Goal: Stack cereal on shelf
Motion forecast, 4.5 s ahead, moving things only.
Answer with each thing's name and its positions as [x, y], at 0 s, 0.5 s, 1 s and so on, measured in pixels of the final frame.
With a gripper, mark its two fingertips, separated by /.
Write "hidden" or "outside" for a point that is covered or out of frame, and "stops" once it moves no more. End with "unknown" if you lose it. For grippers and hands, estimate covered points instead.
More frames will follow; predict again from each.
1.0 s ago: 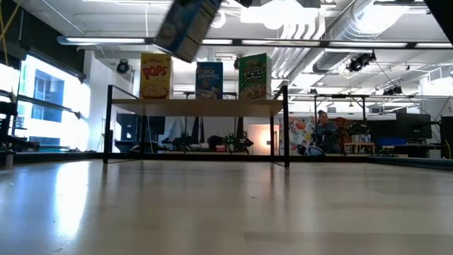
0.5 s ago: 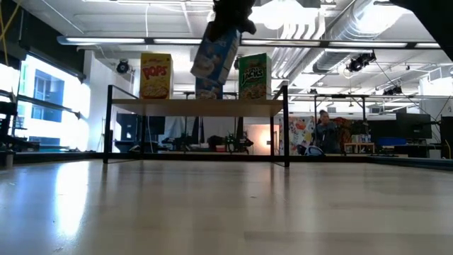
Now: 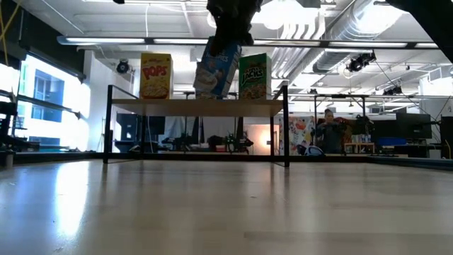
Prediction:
blue Rice Krispies box: [217, 68] [213, 69] [208, 70] [197, 73] [191, 75] stops
robot's right gripper: [215, 55]/[219, 58] [212, 56]/[216, 60] [210, 59]/[213, 62] [207, 58]/[213, 63] [214, 51]/[220, 57] [237, 30]/[237, 33] [217, 0]/[217, 0] outside outside [322, 6]/[322, 6]

